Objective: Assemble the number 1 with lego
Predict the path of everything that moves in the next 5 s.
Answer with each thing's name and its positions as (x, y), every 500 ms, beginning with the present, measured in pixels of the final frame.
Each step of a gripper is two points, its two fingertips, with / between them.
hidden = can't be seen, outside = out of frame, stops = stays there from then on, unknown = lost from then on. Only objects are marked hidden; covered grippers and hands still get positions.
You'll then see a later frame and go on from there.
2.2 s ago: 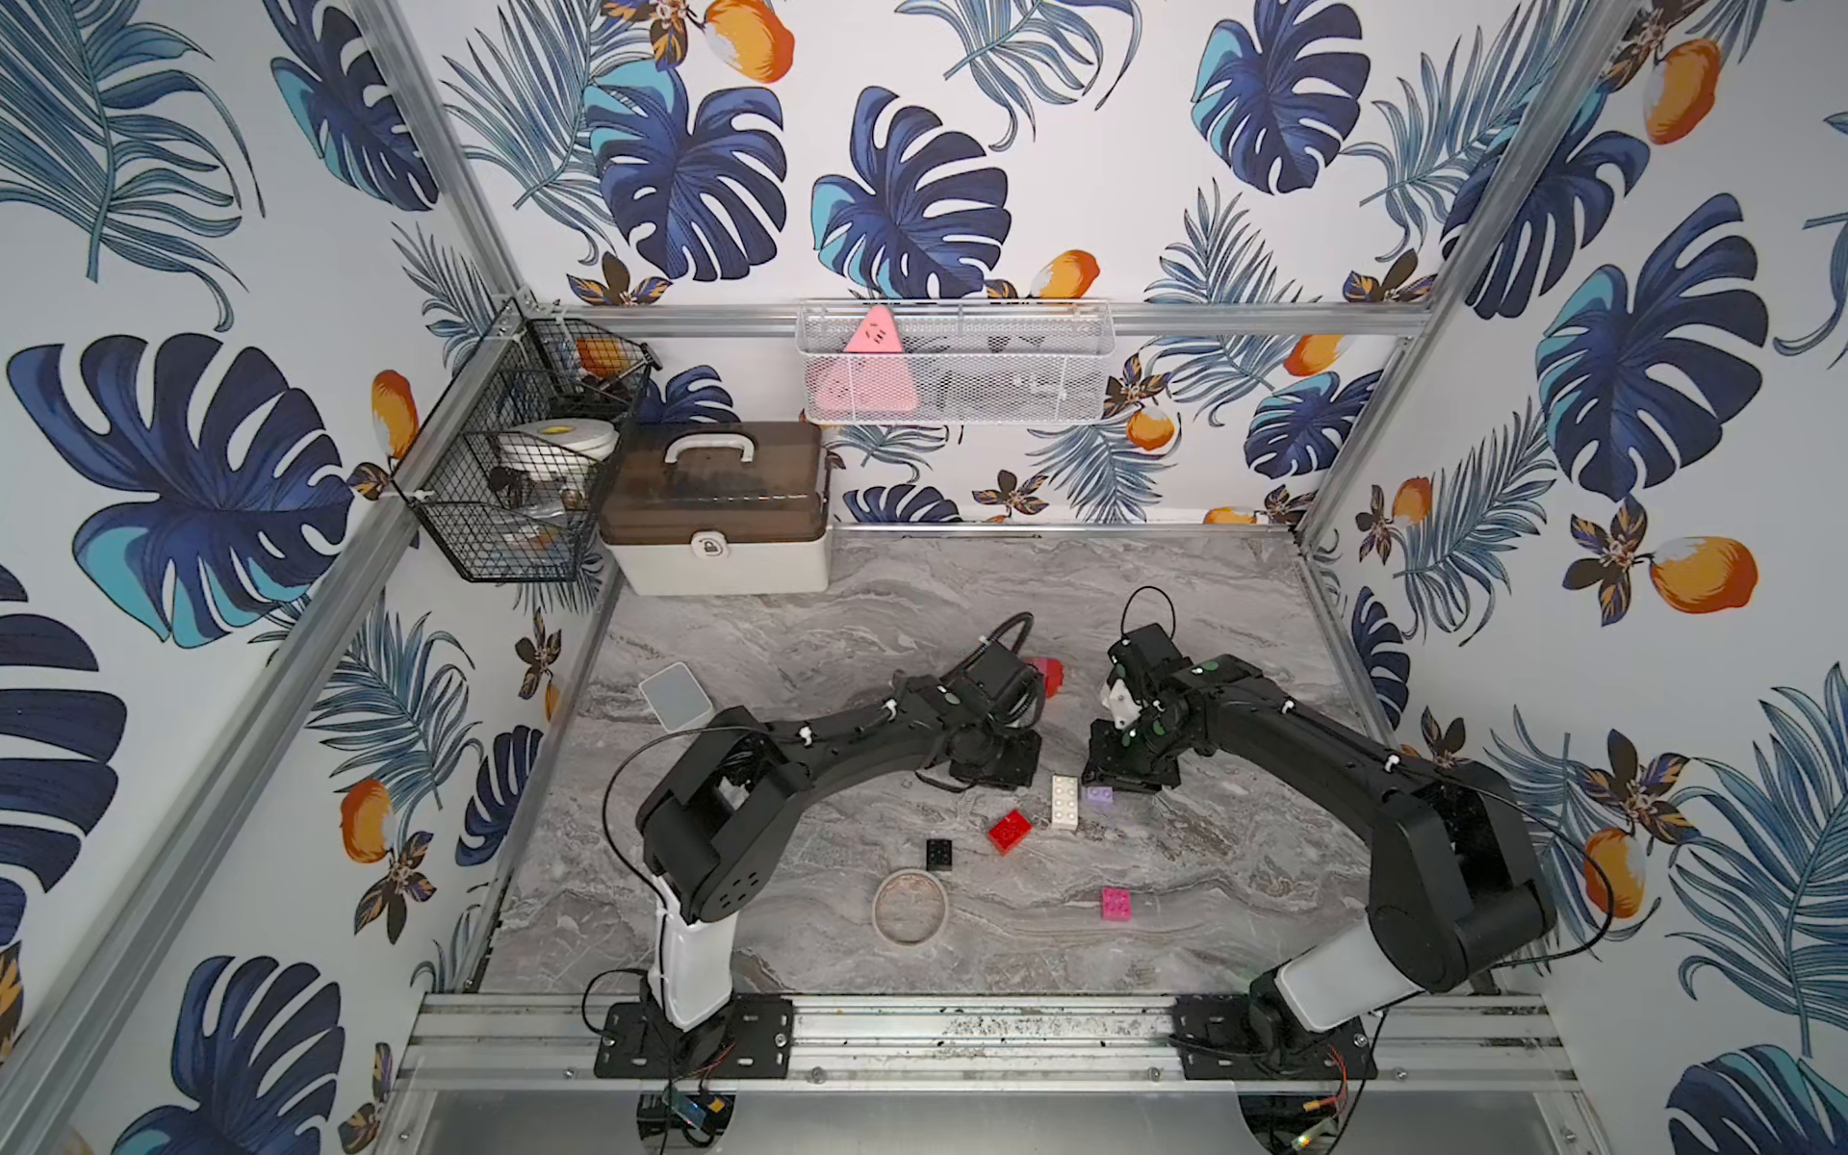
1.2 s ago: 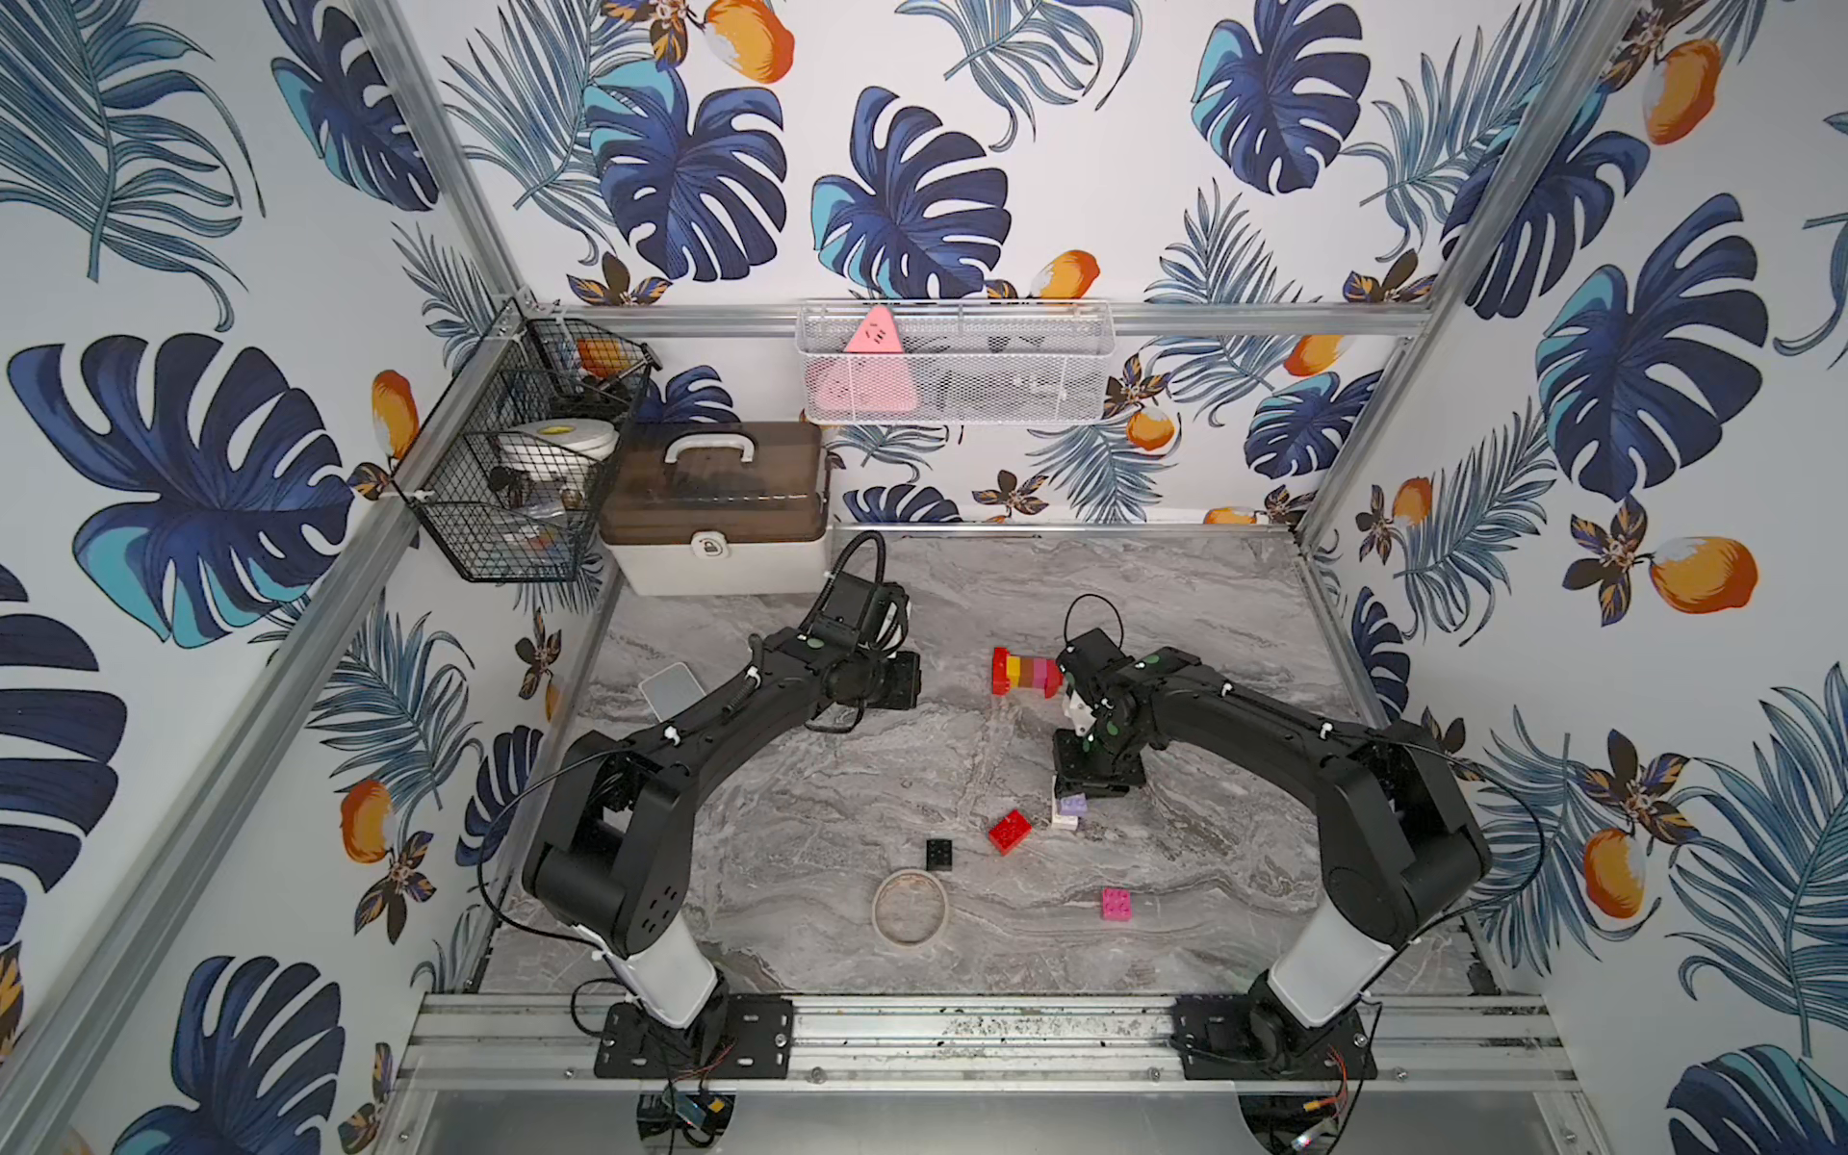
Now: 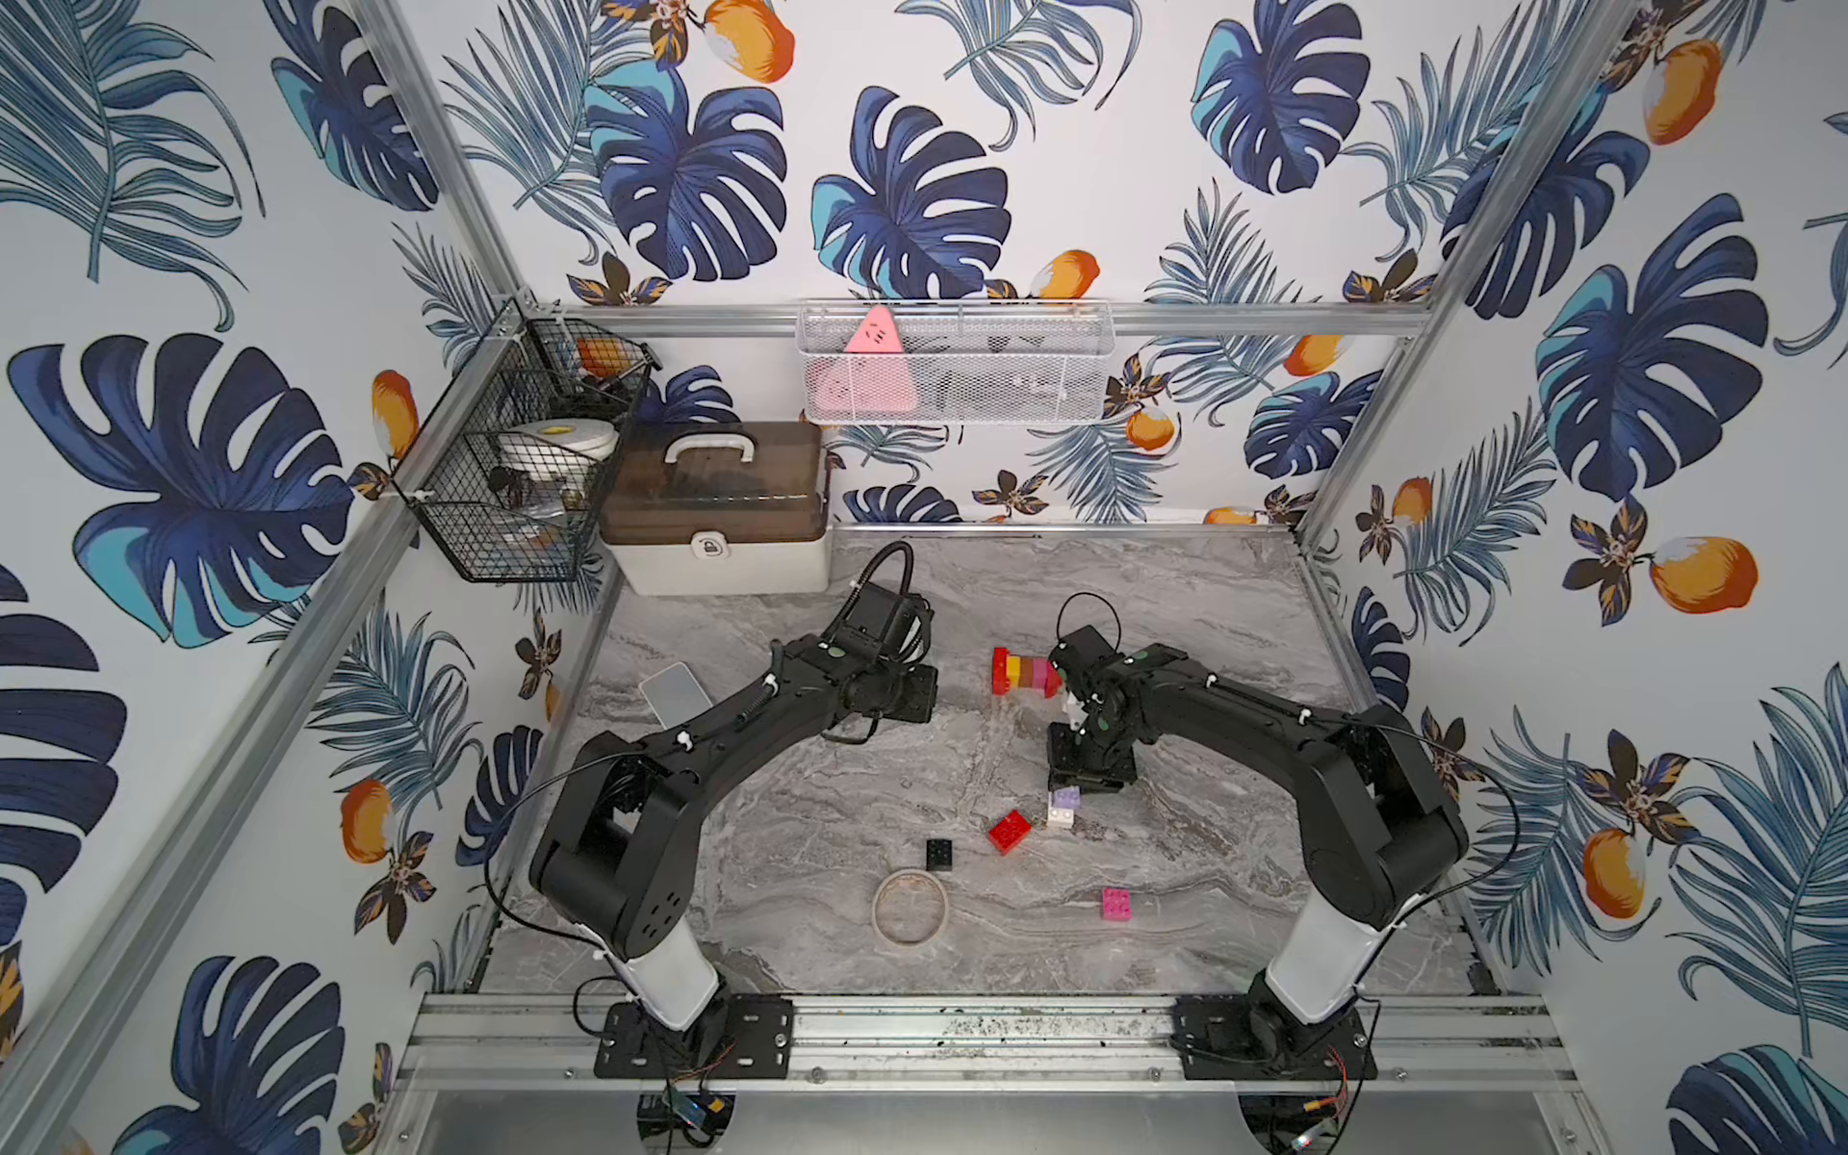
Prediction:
white lego brick: (1063, 803) (1060, 805) (1060, 806) (1060, 806) (1058, 806) (1054, 806) (1050, 801) (1031, 776) (1009, 751) stops
lavender lego brick: (1066, 797) (1063, 797) (1060, 794) (1060, 794) (1058, 795) (1054, 797) (1050, 793) (1031, 770) (1009, 742) stops
robot's right gripper: (1051, 787)/(1078, 790) (1052, 799)/(1084, 804) (1047, 784)/(1076, 789) (1051, 786)/(1072, 790) (1053, 792)/(1074, 796) (1047, 801)/(1067, 805) (1045, 800)/(1065, 804) (1021, 762)/(1041, 761) (1010, 724)/(1047, 715) (1102, 860)/(1133, 864) (1104, 895)/(1142, 901)

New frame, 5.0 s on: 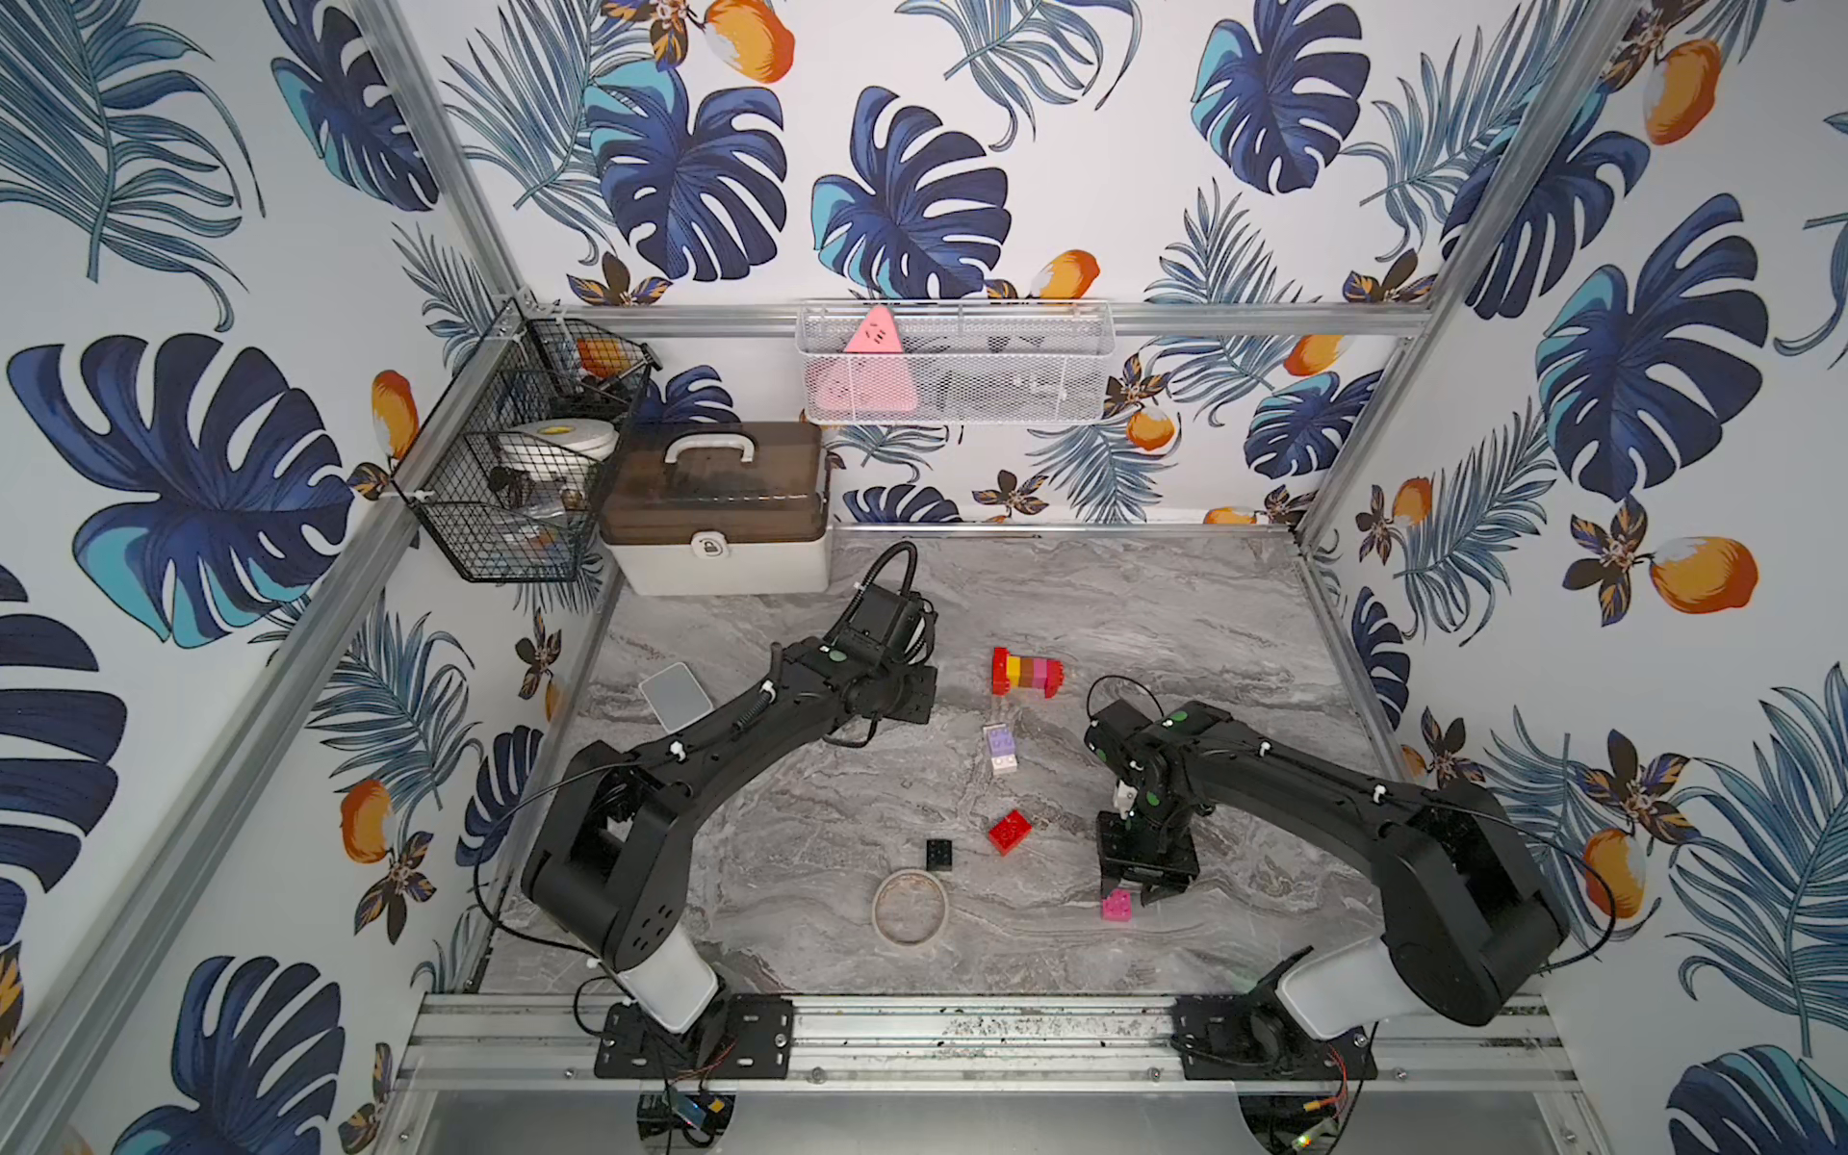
pink lego brick: (1115, 904) (1105, 870) (1073, 802) (1027, 742) (1005, 733) stops
robot's right gripper: (1104, 895)/(1142, 901) (1109, 905)/(1132, 909) (1046, 776)/(1067, 774) (1010, 741)/(1029, 736) (995, 732)/(1013, 727) (990, 735)/(1009, 732) (988, 725)/(1007, 722) (986, 730)/(1006, 728) (977, 729)/(1003, 726) stops

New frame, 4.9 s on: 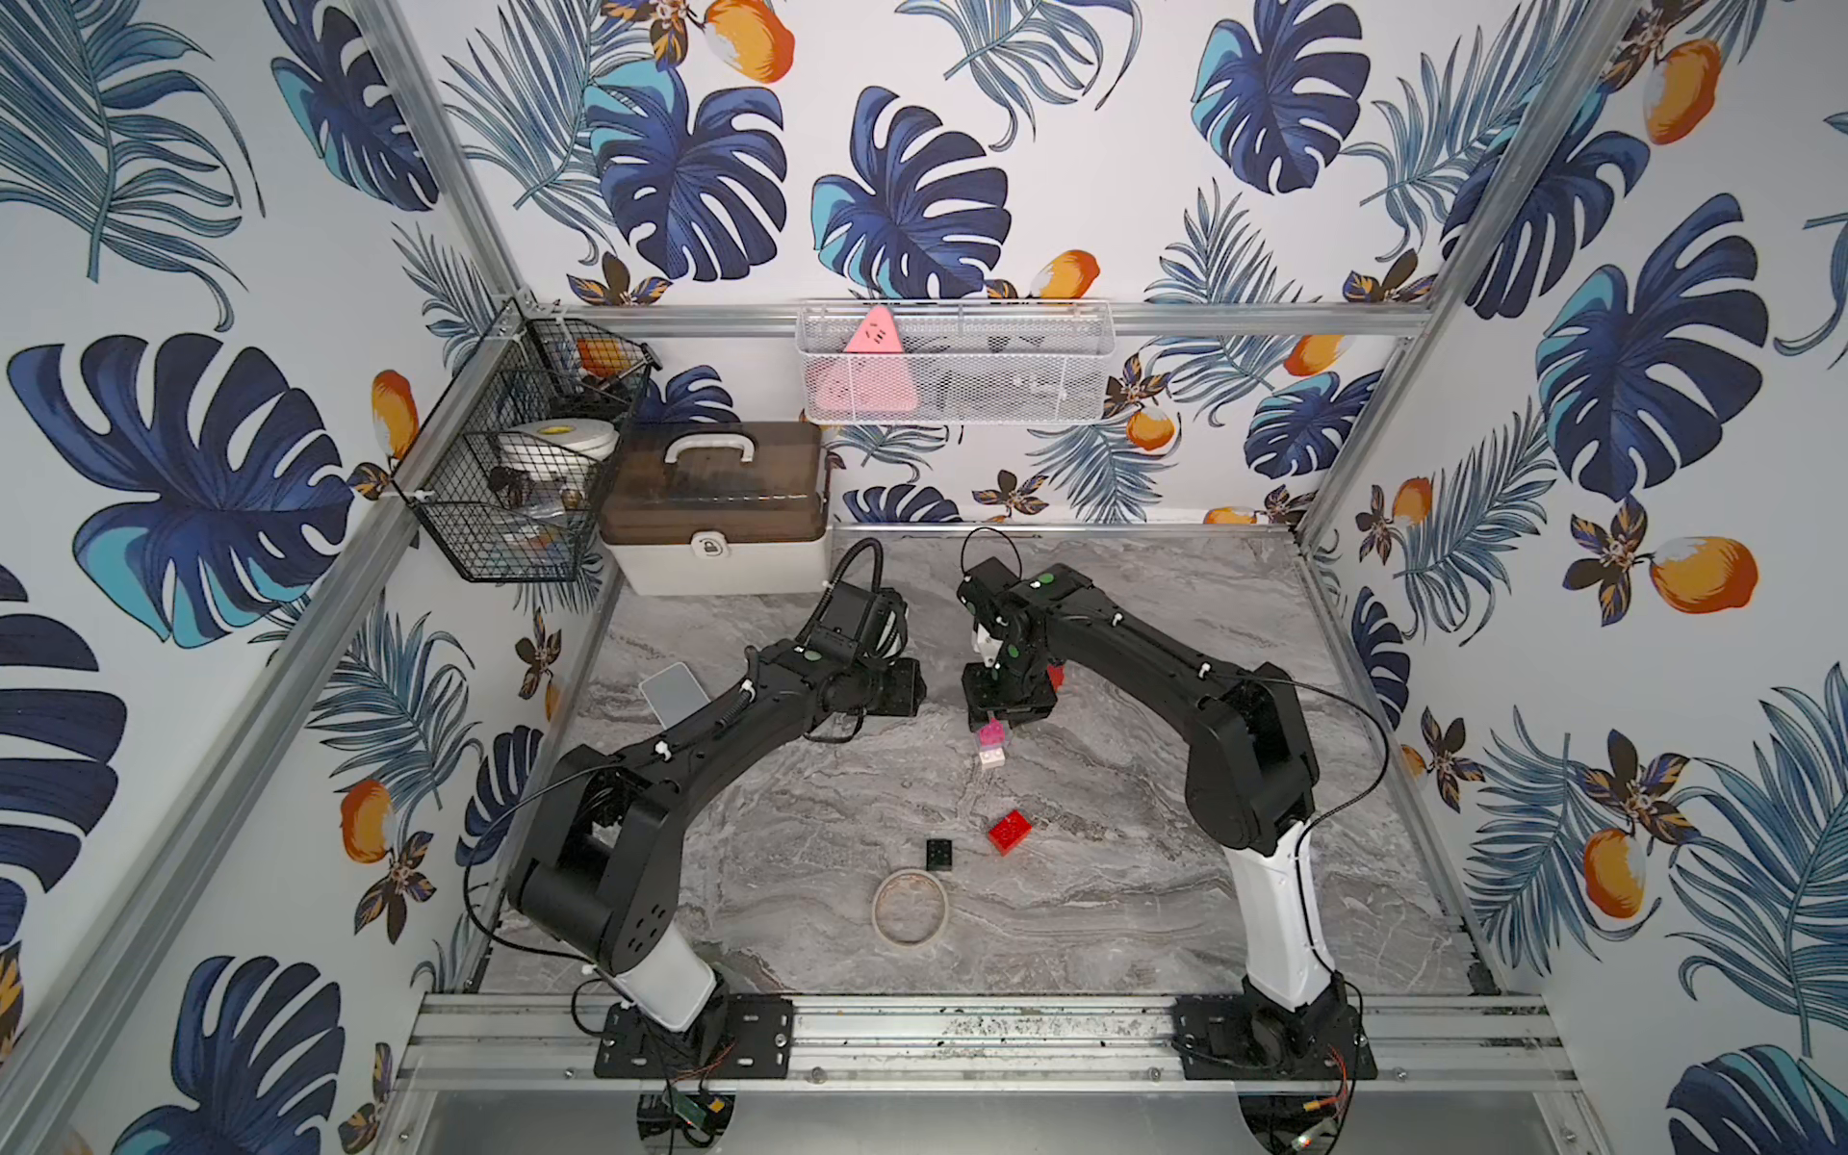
robot's left gripper: (899, 691)/(924, 692) (899, 690)/(924, 691) (900, 689)/(924, 690) (900, 689)/(924, 689) (897, 689)/(923, 689) (878, 688)/(918, 691) (886, 749)/(933, 750) (904, 787)/(949, 786) (914, 826)/(959, 827) (938, 838)/(982, 841) (927, 829)/(979, 833)
robot's right gripper: (972, 727)/(1009, 724) (971, 730)/(1006, 724) (977, 734)/(1000, 730) (979, 732)/(1000, 729) (977, 738)/(999, 736) (969, 712)/(1019, 707) (1016, 770)/(1062, 766) (1036, 781)/(1081, 782) (1055, 793)/(1097, 799) (1064, 783)/(1104, 791) (1073, 783)/(1112, 792)

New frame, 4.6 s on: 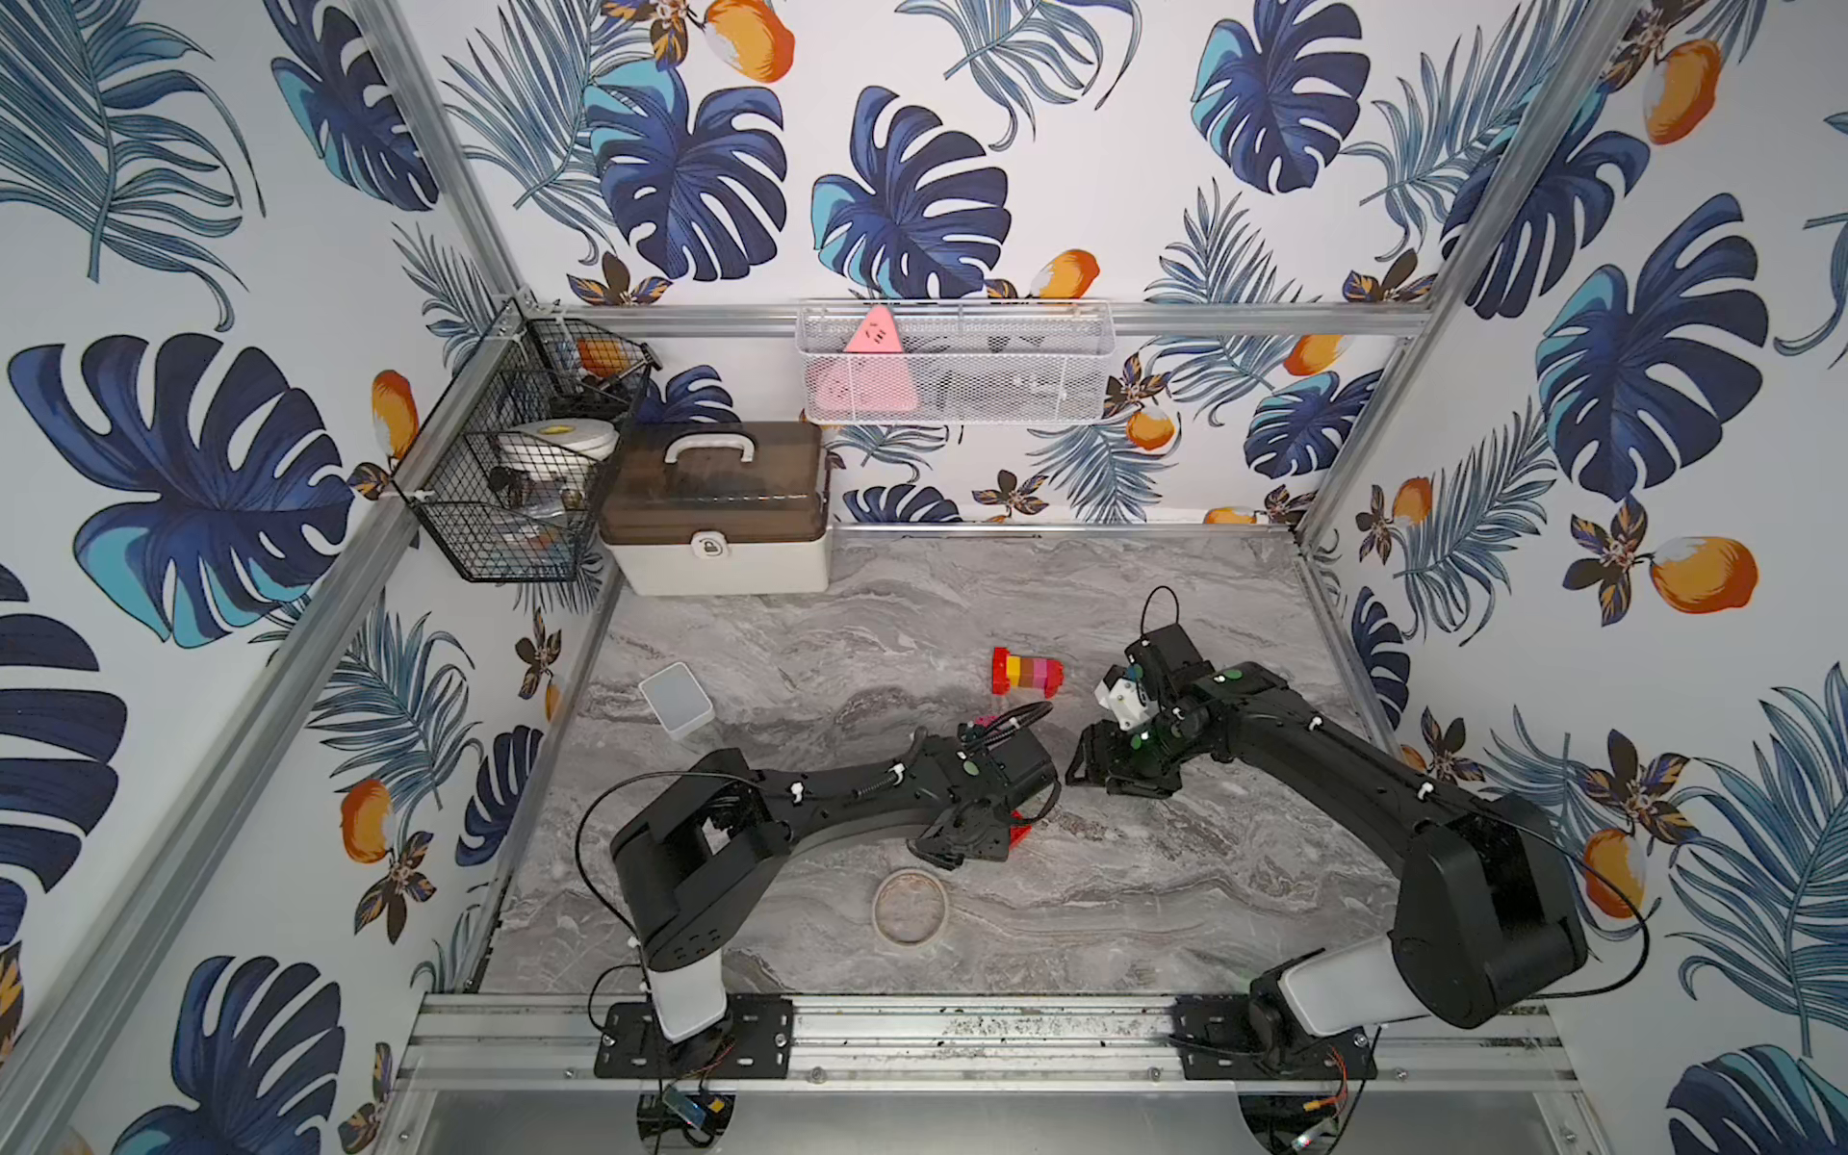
black lego brick: (938, 852) (938, 852) (938, 852) (940, 852) (954, 852) (970, 852) (969, 852) (964, 854) (966, 834) (985, 757) (988, 734)
robot's left gripper: (945, 837)/(987, 841) (922, 824)/(975, 827) (875, 850)/(905, 848) (890, 858)/(898, 857) (929, 855)/(930, 855) (918, 819)/(927, 818) (842, 766)/(866, 759) (844, 772)/(868, 765) (844, 772)/(868, 766) (859, 739)/(883, 733) (886, 686)/(907, 681)
robot's right gripper: (1068, 780)/(1108, 789) (1073, 787)/(1109, 796) (1032, 828)/(1063, 828) (1001, 839)/(1033, 840) (991, 837)/(1020, 838) (986, 844)/(1017, 843) (951, 856)/(989, 857) (945, 850)/(978, 853) (953, 853)/(977, 851) (983, 755)/(1006, 750) (980, 735)/(1001, 729)

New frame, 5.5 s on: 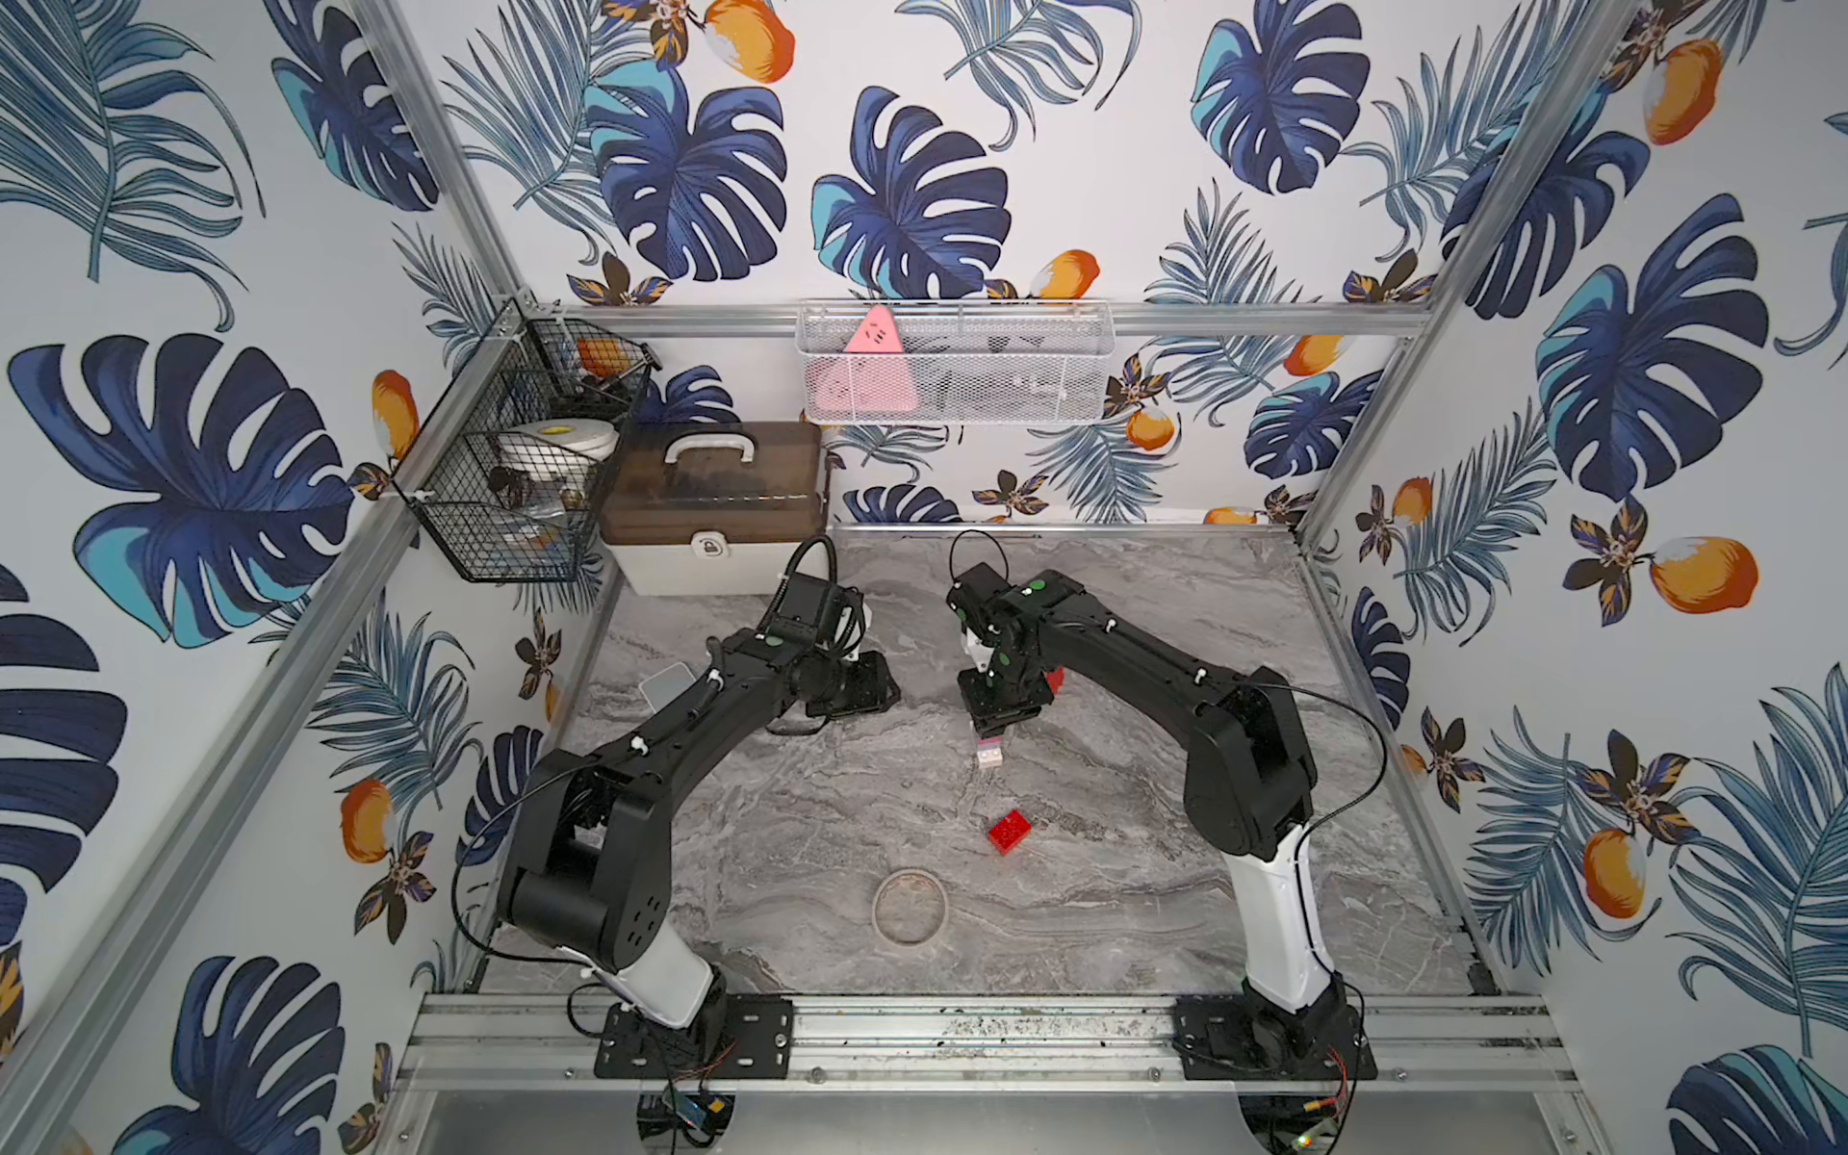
red lego brick: (1008, 829) (1008, 829) (1008, 829) (1008, 829) (1008, 829) (1008, 829) (1008, 829) hidden hidden hidden (981, 727)
robot's left gripper: (877, 699)/(900, 695) (877, 703)/(900, 699) (876, 704)/(900, 700) (875, 703)/(899, 700) (865, 700)/(896, 696) (914, 764)/(953, 767) (950, 812)/(995, 830) (977, 815)/(1022, 839) (996, 827)/(1020, 842) (989, 772)/(1012, 776) (977, 737)/(995, 727)
robot's right gripper: (980, 726)/(1002, 722) (979, 724)/(1000, 720) (979, 727)/(1000, 723) (979, 734)/(1001, 728) (962, 696)/(1009, 689) (1041, 781)/(1088, 782) (1066, 787)/(1117, 804) (1070, 780)/(1114, 798) (1076, 777)/(1113, 792) (1063, 767)/(1094, 775) (1014, 759)/(1036, 741)

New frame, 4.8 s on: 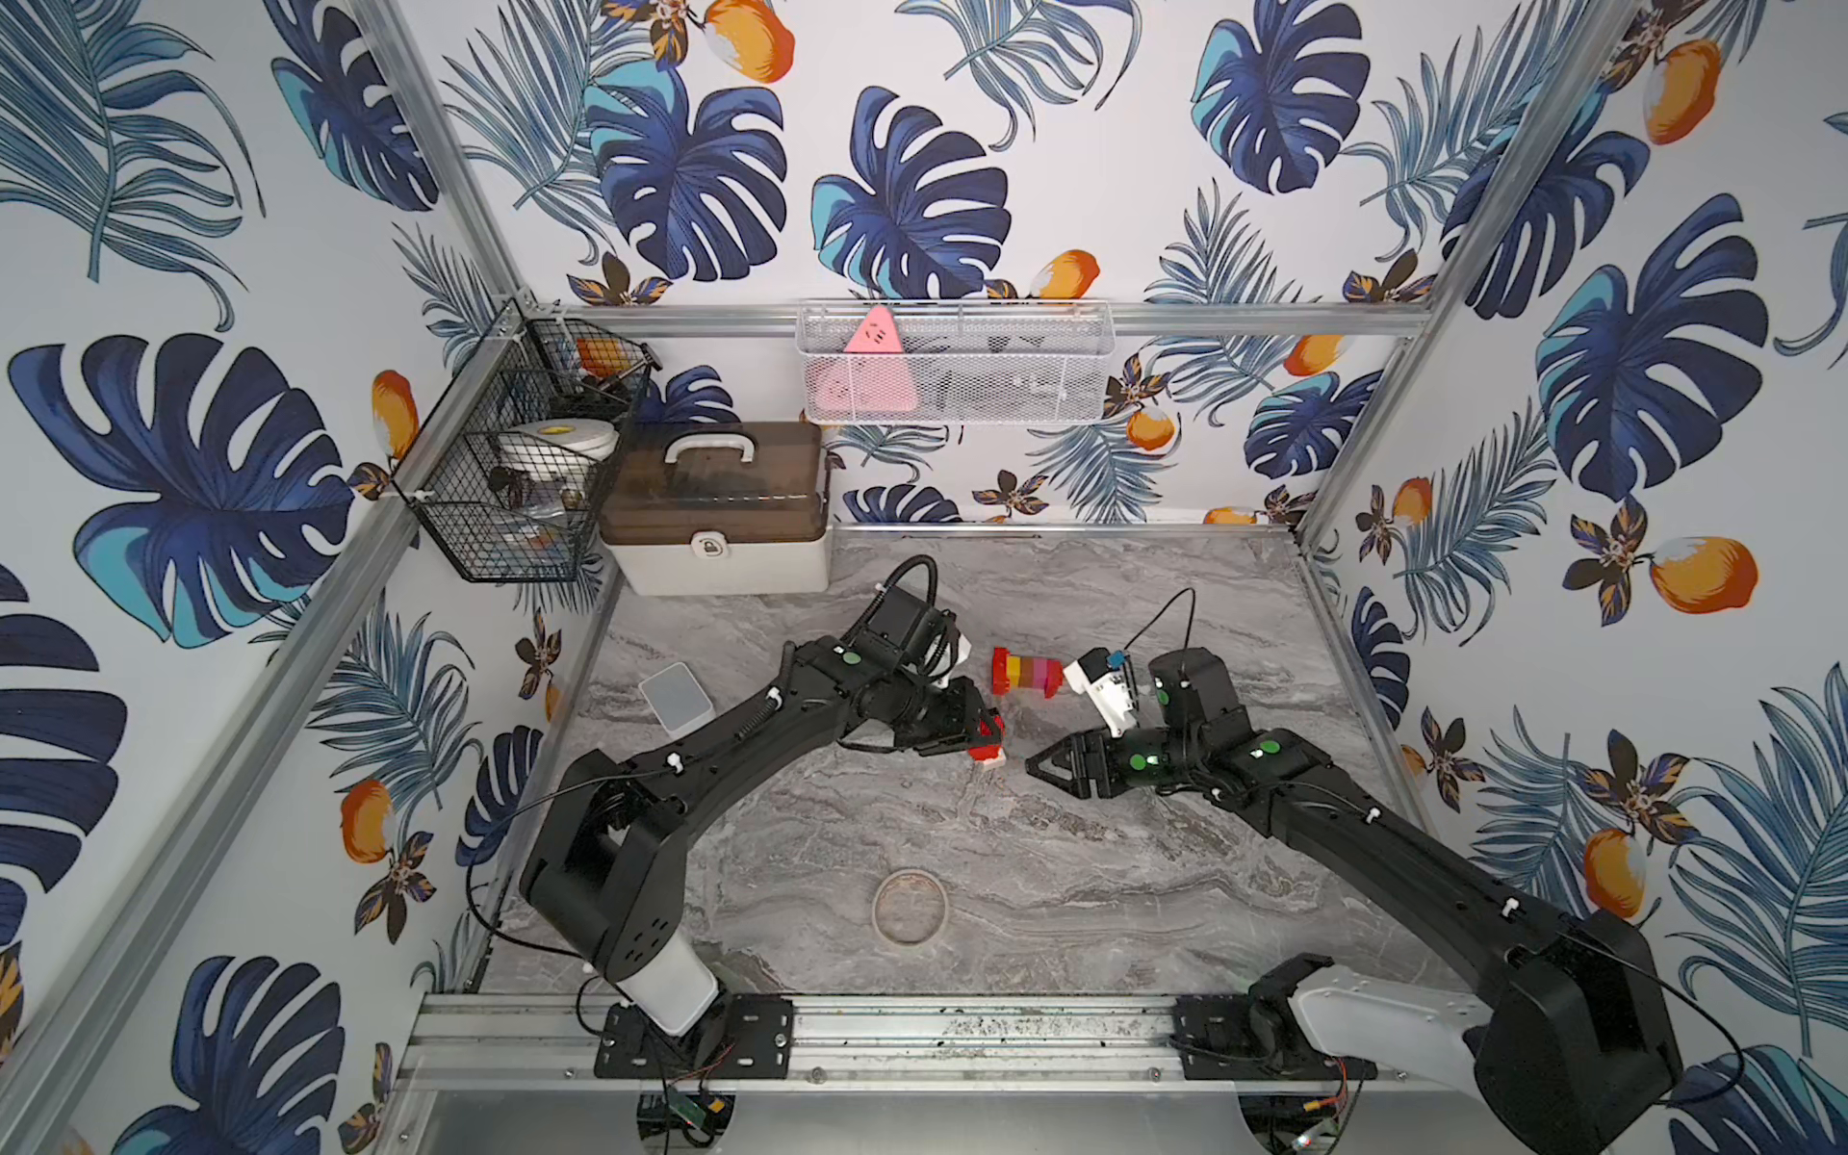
red lego brick: (985, 748) (976, 696) (965, 655) (952, 653) (944, 653) (941, 655) stops
robot's left gripper: (977, 742)/(998, 737) (973, 694)/(985, 676) (966, 653)/(973, 629) (950, 665)/(957, 640) (942, 657)/(948, 632) (939, 664)/(946, 639) stops
robot's right gripper: (1028, 766)/(1053, 759) (1018, 743)/(1039, 717) (979, 718)/(1008, 670) (959, 717)/(997, 635) (957, 731)/(981, 670) (945, 706)/(992, 632) (957, 678)/(980, 636) (946, 685)/(963, 643) (942, 688)/(954, 653) stops

